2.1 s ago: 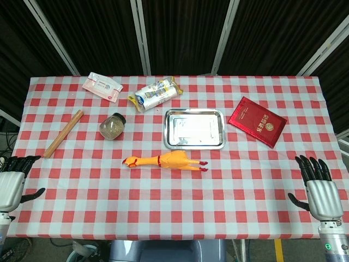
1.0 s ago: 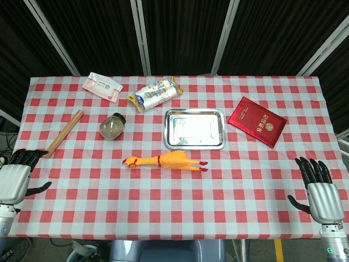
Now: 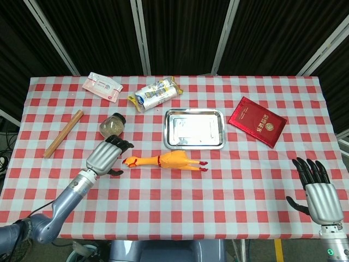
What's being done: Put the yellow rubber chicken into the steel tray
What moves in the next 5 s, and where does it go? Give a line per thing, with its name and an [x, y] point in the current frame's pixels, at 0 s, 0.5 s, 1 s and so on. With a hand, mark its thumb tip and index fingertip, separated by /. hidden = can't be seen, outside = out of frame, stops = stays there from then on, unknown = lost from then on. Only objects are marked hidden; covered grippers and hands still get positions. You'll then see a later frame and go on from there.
yellow rubber chicken: [166, 161] [166, 161] [166, 161] [167, 162] [165, 158] [163, 151] [177, 152] [192, 156] [197, 153] [204, 155] [207, 156]
left robot hand: [123, 172]/[134, 146] [142, 171]/[150, 148] [152, 169]/[159, 152] [156, 166]/[160, 155] [155, 163]/[160, 153] [152, 155]/[158, 144] [165, 154]/[172, 144] [179, 157]/[186, 146] [186, 156]/[192, 145] [193, 159]/[198, 148] [196, 160]/[201, 149]
right robot hand: [286, 196]/[292, 159] [289, 197]/[295, 160] [293, 199]/[301, 161] [296, 201]/[305, 163] [292, 201]/[300, 163] [268, 198]/[272, 158] [243, 186]/[244, 145] [228, 172]/[231, 132] [227, 171]/[230, 131] [226, 166]/[231, 127] [225, 166]/[229, 132]

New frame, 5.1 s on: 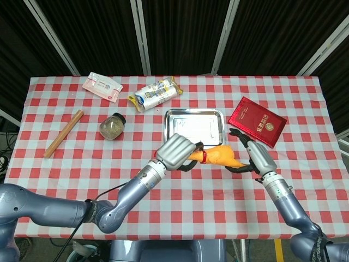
yellow rubber chicken: [207, 157] [209, 156] [210, 156] [211, 156] [211, 156] [211, 154] [215, 158] stops
right robot hand: [225, 166]/[229, 133] [226, 165]/[227, 145] [228, 165]/[232, 146] [230, 167]/[231, 144] [232, 171]/[231, 140] [231, 175]/[232, 139] [229, 170]/[229, 143] [230, 166]/[231, 145] [229, 168]/[231, 144] [229, 171]/[229, 138] [228, 167]/[228, 141]

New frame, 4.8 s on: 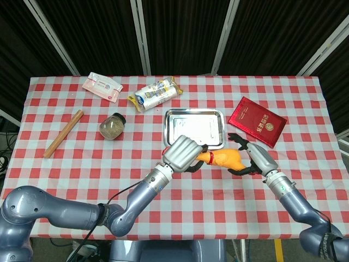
yellow rubber chicken: [215, 158] [215, 157] [215, 158] [211, 156] [203, 150] [190, 135] [194, 129] [199, 130] [194, 133] stops
left robot hand: [203, 160]/[205, 151] [203, 162]/[205, 152] [203, 162]/[205, 152] [198, 158]/[199, 148] [189, 153]/[188, 143] [177, 140]/[175, 132] [183, 135]/[180, 127] [190, 137]/[187, 124] [187, 141]/[184, 118] [185, 139]/[181, 105] [141, 140]/[136, 104]
right robot hand: [228, 170]/[228, 139] [229, 164]/[227, 145] [228, 165]/[227, 147] [234, 174]/[235, 134] [249, 171]/[253, 130] [262, 170]/[269, 128] [265, 170]/[273, 129] [267, 170]/[276, 129] [267, 171]/[275, 130] [266, 169]/[275, 128] [273, 166]/[285, 125]

